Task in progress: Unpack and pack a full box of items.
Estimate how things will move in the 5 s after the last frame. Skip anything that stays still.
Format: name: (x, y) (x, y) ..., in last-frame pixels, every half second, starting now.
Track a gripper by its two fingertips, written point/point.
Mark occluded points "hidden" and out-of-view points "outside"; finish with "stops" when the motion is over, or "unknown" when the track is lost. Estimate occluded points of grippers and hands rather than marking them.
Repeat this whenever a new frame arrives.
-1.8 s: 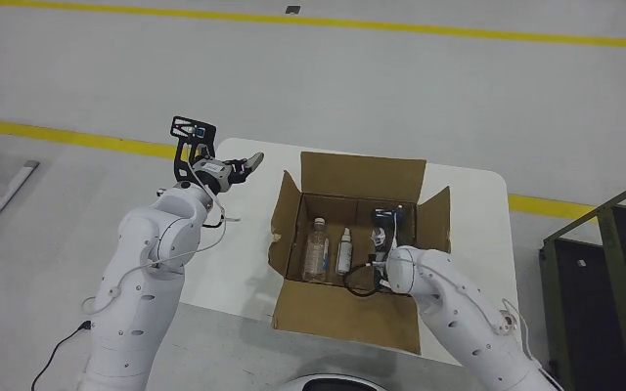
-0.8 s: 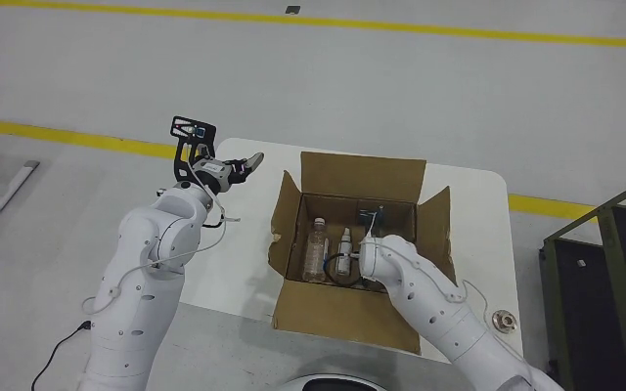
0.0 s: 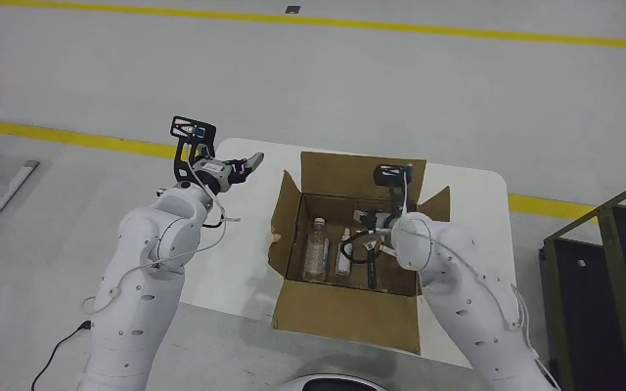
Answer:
round metal flange: hidden (504, 322) (504, 322) (504, 322) (504, 322) (504, 322) (504, 322) (504, 314) (500, 279) (489, 243) (466, 227)
robot's right gripper: (350, 213)/(401, 218) (483, 193)/(484, 193) (570, 296)/(570, 296) (556, 332)/(557, 332) (513, 327)/(542, 320) (499, 325)/(526, 320) (495, 323)/(518, 319) (501, 321)/(509, 320) (510, 271)/(519, 270) (479, 240)/(487, 238) (462, 225)/(470, 223)

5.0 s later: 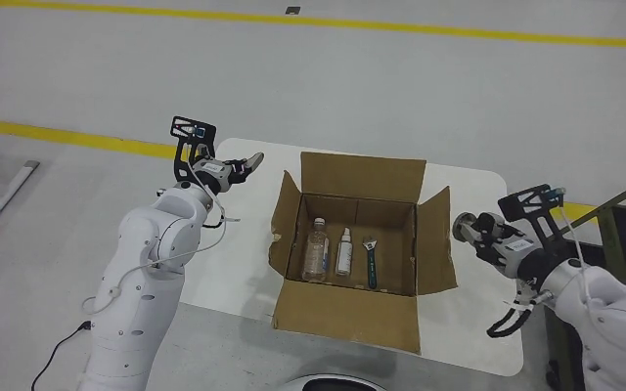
round metal flange: (466, 227) (381, 244) (364, 257) stops
robot's left gripper: (207, 143)/(265, 157) (207, 143)/(265, 157) (207, 143)/(265, 157) (207, 143)/(265, 157) (207, 143)/(265, 157) (207, 143)/(265, 157) (207, 143)/(265, 157) (207, 143)/(265, 157) (207, 143)/(265, 157) (250, 173)/(279, 187) (281, 205)/(281, 205)
robot's right gripper: (462, 225)/(470, 223) (365, 229)/(372, 226) (364, 247)/(371, 244) (360, 257)/(366, 255) (344, 258)/(376, 246) (363, 190)/(411, 181) (506, 169)/(507, 169) (479, 235)/(480, 235) (397, 251)/(397, 251) (395, 248)/(395, 248) (436, 237)/(437, 237)

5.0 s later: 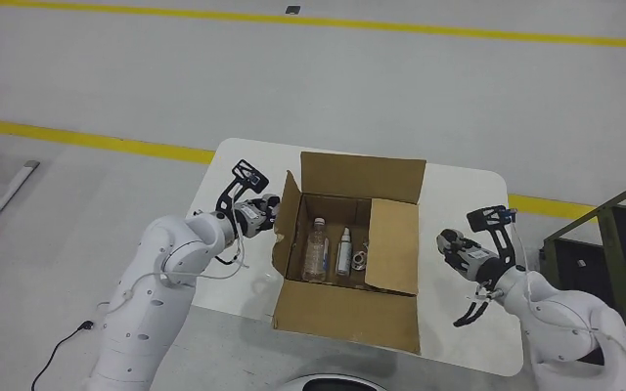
cardboard box: (351, 249) (352, 250) (353, 250) (353, 250) (353, 250) (353, 250) (353, 250) (353, 250) (355, 248) (360, 242) (364, 238)
robot's left gripper: (281, 205)/(281, 205) (322, 225)/(327, 232) (318, 222)/(334, 253) (289, 168)/(321, 221) (285, 165)/(318, 218) (296, 208)/(304, 277) (288, 217)/(293, 286) (283, 238)/(287, 309) (262, 260)/(265, 329) (271, 268)/(273, 336) (285, 244)/(289, 311)
robot's right gripper: (436, 237)/(437, 237) (478, 244)/(478, 244) (471, 244)/(471, 244) (448, 233)/(448, 233) (423, 226)/(424, 226) (414, 226)/(415, 226) (408, 225)/(409, 225) (406, 224)/(407, 224) (408, 225)/(408, 225) (411, 227)/(412, 227) (420, 229)/(420, 229)

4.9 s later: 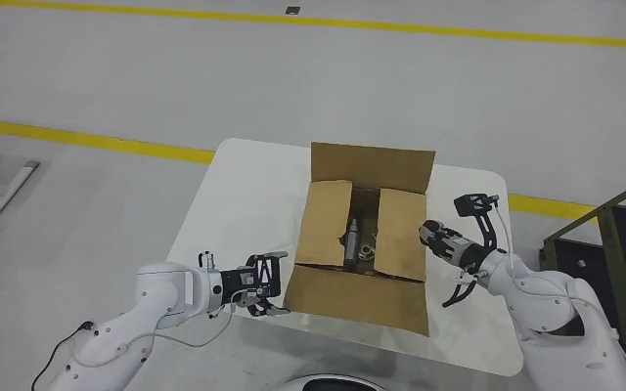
robot's left gripper: (283, 248)/(288, 314) (279, 267)/(275, 334) (288, 259)/(288, 318) (306, 288)/(306, 289) (307, 277)/(307, 299) (293, 227)/(301, 288) (289, 208)/(303, 267) (238, 171)/(282, 222) (229, 168)/(281, 212) (215, 170)/(274, 200) (215, 170)/(274, 200)
robot's right gripper: (418, 228)/(418, 228) (422, 229)/(423, 229) (423, 230)/(423, 230) (421, 231)/(421, 231) (430, 222)/(431, 222) (448, 214)/(449, 214) (402, 243)/(402, 243) (393, 245)/(393, 245) (412, 219)/(413, 219) (441, 183)/(442, 183) (433, 169)/(438, 170)

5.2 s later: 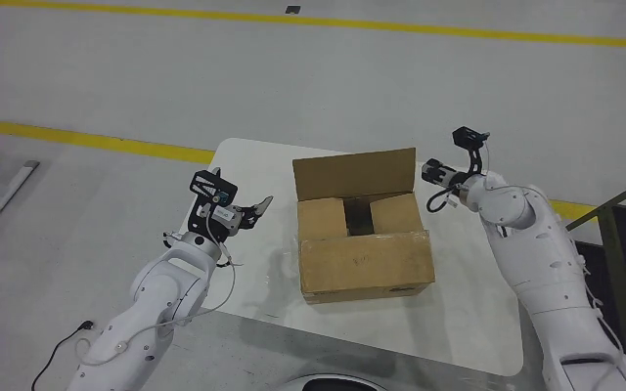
cardboard box: (360, 229) (361, 229) (361, 232) (362, 238) (363, 244) stops
robot's left gripper: (215, 170)/(274, 200) (215, 170)/(274, 200) (215, 170)/(274, 200) (215, 170)/(274, 200) (215, 170)/(274, 200) (222, 181)/(278, 213) (259, 205)/(275, 216) (268, 218)/(269, 219) (279, 241)/(279, 241) (295, 245)/(295, 245) (301, 244)/(301, 244)
robot's right gripper: (421, 167)/(421, 167) (409, 161)/(409, 161) (410, 167)/(410, 167) (404, 185)/(404, 185) (389, 218)/(389, 218) (450, 188)/(451, 188) (451, 214)/(451, 214) (455, 212)/(455, 212) (449, 230)/(450, 230) (443, 242)/(444, 242) (437, 257)/(437, 256)

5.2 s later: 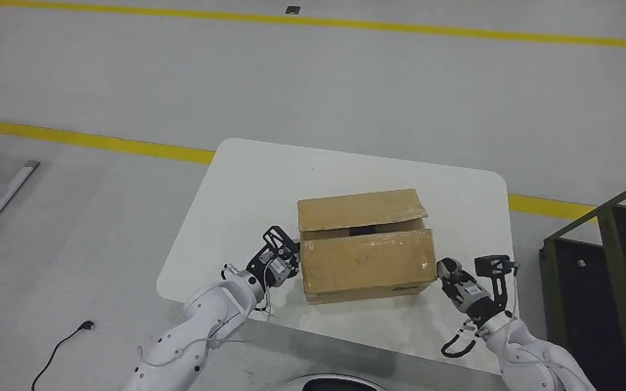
robot's left gripper: (303, 244)/(303, 244) (296, 241)/(296, 241) (295, 246)/(295, 246) (305, 247)/(305, 248) (289, 228)/(310, 251) (251, 237)/(292, 277) (254, 254)/(291, 291) (267, 252)/(302, 289) (281, 238)/(309, 265) (292, 242)/(292, 242) (285, 226)/(288, 228)
robot's right gripper: (436, 262)/(436, 262) (459, 253)/(459, 253) (420, 266)/(420, 266) (426, 279)/(426, 279) (461, 249)/(482, 249) (432, 212)/(433, 212) (387, 227)/(387, 227) (384, 228)/(384, 228) (382, 229)/(382, 229) stops

